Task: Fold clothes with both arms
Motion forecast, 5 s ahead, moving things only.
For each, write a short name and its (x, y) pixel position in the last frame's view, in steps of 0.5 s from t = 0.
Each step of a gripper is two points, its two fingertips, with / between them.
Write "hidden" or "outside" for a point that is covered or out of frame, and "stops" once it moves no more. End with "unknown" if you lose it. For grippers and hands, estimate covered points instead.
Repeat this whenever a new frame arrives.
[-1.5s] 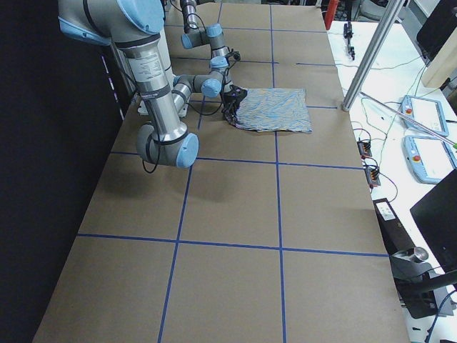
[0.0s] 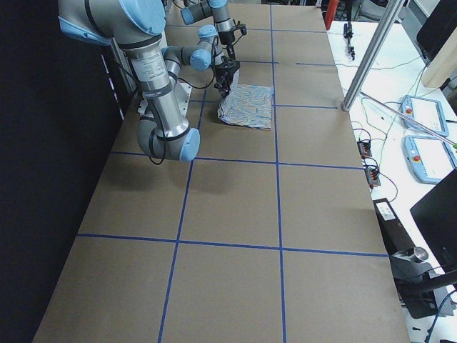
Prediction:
striped shirt: (246, 104) (250, 106) (254, 107) (255, 107) stops
robot's left gripper: (248, 72)/(248, 73) (261, 82)/(261, 82) (263, 84)/(263, 85) (271, 69)/(270, 76) (273, 63)/(271, 69) (273, 62)/(271, 69) (272, 63)/(271, 69) (270, 65)/(269, 72) (259, 81)/(259, 89) (263, 85)/(263, 94) (283, 73)/(284, 83)
robot's right gripper: (244, 98)/(243, 99) (261, 106)/(260, 107) (266, 110)/(265, 111) (267, 99)/(262, 107) (254, 96)/(250, 106) (249, 102)/(246, 111) (267, 111)/(265, 119) (294, 121)/(292, 130) (297, 113)/(296, 124) stops

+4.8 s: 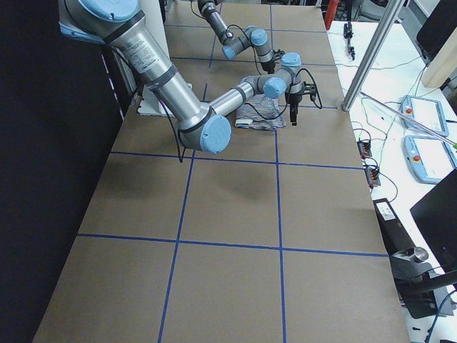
robot's left gripper: (274, 80)/(275, 89) (287, 68)/(287, 77) (282, 44)/(278, 53) (284, 11)/(278, 19) (277, 2)/(274, 9) (267, 5)/(264, 10) outside outside stops
robot's right gripper: (295, 113)/(294, 125) (295, 115)/(294, 127) (293, 133)/(295, 147) (277, 185)/(283, 204) (259, 226)/(258, 250) (256, 231)/(252, 257) (255, 237)/(250, 263) (256, 236)/(251, 262) (256, 235)/(251, 261) stops

